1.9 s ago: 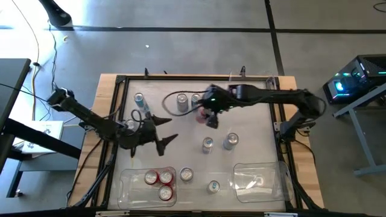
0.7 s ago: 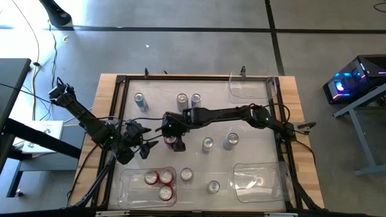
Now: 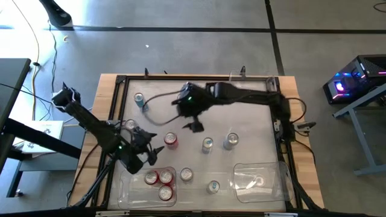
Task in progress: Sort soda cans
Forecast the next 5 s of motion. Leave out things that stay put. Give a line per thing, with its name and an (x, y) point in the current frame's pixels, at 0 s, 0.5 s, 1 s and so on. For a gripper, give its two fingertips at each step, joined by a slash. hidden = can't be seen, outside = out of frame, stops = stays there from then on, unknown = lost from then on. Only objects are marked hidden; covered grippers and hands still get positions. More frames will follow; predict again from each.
red soda can: (171, 141) (171, 141) (171, 141) (171, 141) (171, 141) (171, 141) (172, 149) (157, 183) (147, 196) (148, 195) (150, 194)
robot's left gripper: (157, 135)/(165, 146) (163, 131)/(171, 142) (179, 123)/(183, 137) (171, 131)/(176, 144) (172, 132)/(177, 145) (172, 133)/(177, 143) (175, 140)/(177, 153) (162, 175)/(164, 190) (146, 184)/(152, 196) (149, 186)/(155, 197) (151, 186)/(159, 198)
robot's right gripper: (184, 126)/(180, 110) (212, 114)/(212, 98) (223, 126)/(222, 112) stops

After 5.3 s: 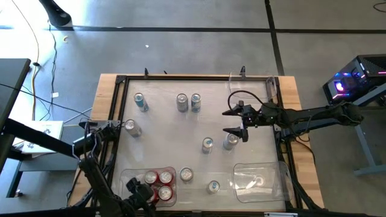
slim blue and silver can: (207, 145) (207, 145) (207, 145) (207, 145) (207, 145) (207, 145) (223, 154) (243, 164) (249, 170) (244, 169) (242, 170)
robot's left gripper: (152, 186)/(159, 198) (149, 186)/(159, 198) (149, 184)/(157, 198) (169, 158)/(177, 174) (199, 147)/(202, 165) (187, 138)/(190, 155) (185, 141)/(189, 156) (185, 134)/(191, 148) (186, 133)/(191, 147) stops
robot's right gripper: (223, 129)/(222, 114) (223, 129)/(222, 114) (223, 130)/(222, 115) (224, 143)/(221, 126) (208, 150)/(207, 134) (205, 150)/(205, 135) (204, 145)/(204, 136) (248, 162)/(245, 152) (248, 173)/(247, 164) (244, 172)/(242, 162) (241, 176)/(239, 164)

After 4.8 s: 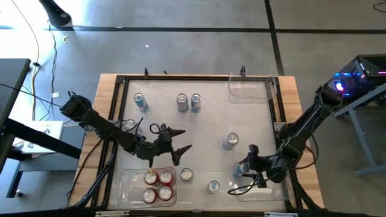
slim blue and silver can: (213, 187) (213, 187) (213, 187) (213, 187) (213, 187) (213, 187) (213, 187) (213, 187) (213, 187) (218, 181) (223, 173)
robot's left gripper: (186, 132)/(192, 145) (186, 132)/(192, 145) (188, 137)/(192, 153) (196, 163)/(195, 182) (215, 175)/(209, 192) (215, 176)/(204, 189) (219, 183)/(207, 194) (222, 184)/(209, 194) (221, 185)/(209, 193) (223, 179)/(215, 186) (229, 171)/(222, 179)

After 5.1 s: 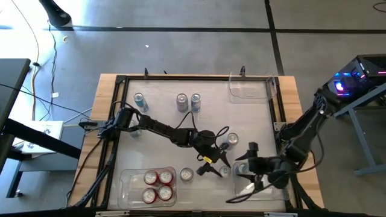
slim blue and silver can: (224, 172) (223, 172) (223, 172) (223, 172) (224, 170) (226, 168) (252, 186) (247, 187) (245, 187) stops
robot's left gripper: (229, 170)/(222, 178) (229, 167)/(221, 177) (222, 155)/(216, 169) (209, 141)/(209, 155) stops
robot's right gripper: (237, 175)/(235, 161) (232, 175)/(230, 162) (226, 179)/(222, 167) (223, 176)/(218, 164) (222, 175)/(218, 164) (228, 174)/(224, 163) (255, 190)/(249, 179) (247, 192)/(243, 182) (243, 192)/(239, 182) (243, 194)/(238, 181) (246, 193)/(241, 179)

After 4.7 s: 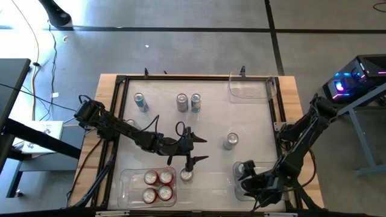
robot's left gripper: (207, 142)/(209, 157) (207, 141)/(209, 155) (197, 112)/(205, 122) (144, 92)/(153, 98) (133, 96)/(143, 101) (135, 94)/(145, 98) (137, 95)/(147, 99) (132, 94)/(142, 98) stops
robot's right gripper: (244, 194)/(238, 181) (245, 184)/(240, 169) (239, 158)/(240, 145) stops

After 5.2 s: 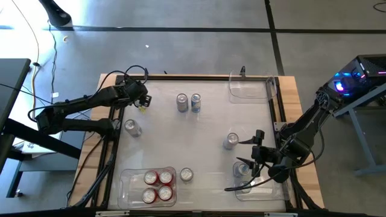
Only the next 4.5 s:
slim blue and silver can: (141, 104) (140, 103) (139, 101) (139, 101) (139, 100) (139, 100) (158, 110) (181, 121) (204, 134) (211, 142)
robot's left gripper: (133, 93)/(143, 96) (132, 92)/(142, 96) (129, 92)/(140, 95) (132, 92)/(144, 96) (135, 88)/(146, 93) (131, 92)/(143, 96) (135, 94)/(145, 98) (167, 111)/(172, 115) (202, 128)/(205, 135) (212, 138)/(215, 148)

